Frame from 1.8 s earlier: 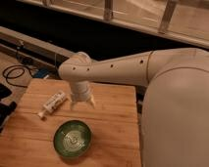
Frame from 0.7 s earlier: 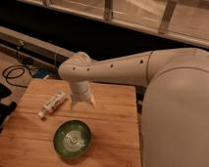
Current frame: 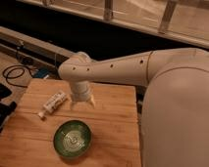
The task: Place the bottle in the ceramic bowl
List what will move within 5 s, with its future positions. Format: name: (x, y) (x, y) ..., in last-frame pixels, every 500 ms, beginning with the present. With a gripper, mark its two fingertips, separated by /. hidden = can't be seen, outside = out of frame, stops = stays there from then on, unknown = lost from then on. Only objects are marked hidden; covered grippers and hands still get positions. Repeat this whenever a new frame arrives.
robot's right gripper: (73, 109)/(94, 107) (72, 106)/(92, 103) (55, 96)/(75, 92) (55, 96)/(76, 92) (59, 97)/(79, 93) (44, 93)/(64, 88) (38, 92)/(57, 87) (41, 96)/(60, 91) (43, 104)/(60, 100) (43, 107)/(60, 103) (47, 106)/(54, 105)

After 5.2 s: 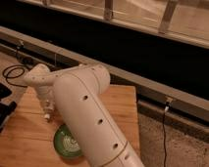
small white bottle: (49, 105) (47, 105) (46, 96) (57, 94) (69, 103) (74, 116) (74, 121) (75, 125) (76, 136) (77, 138) (78, 138)
robot's right gripper: (49, 105)/(51, 105) (48, 104)/(50, 104) (47, 95)/(49, 95) (53, 87)/(54, 87) (69, 99)/(71, 98) (74, 116)/(76, 116) (74, 117)/(76, 117) (75, 118)/(76, 118) (77, 132)/(79, 132) (72, 135)/(83, 133) (66, 135)/(89, 131)

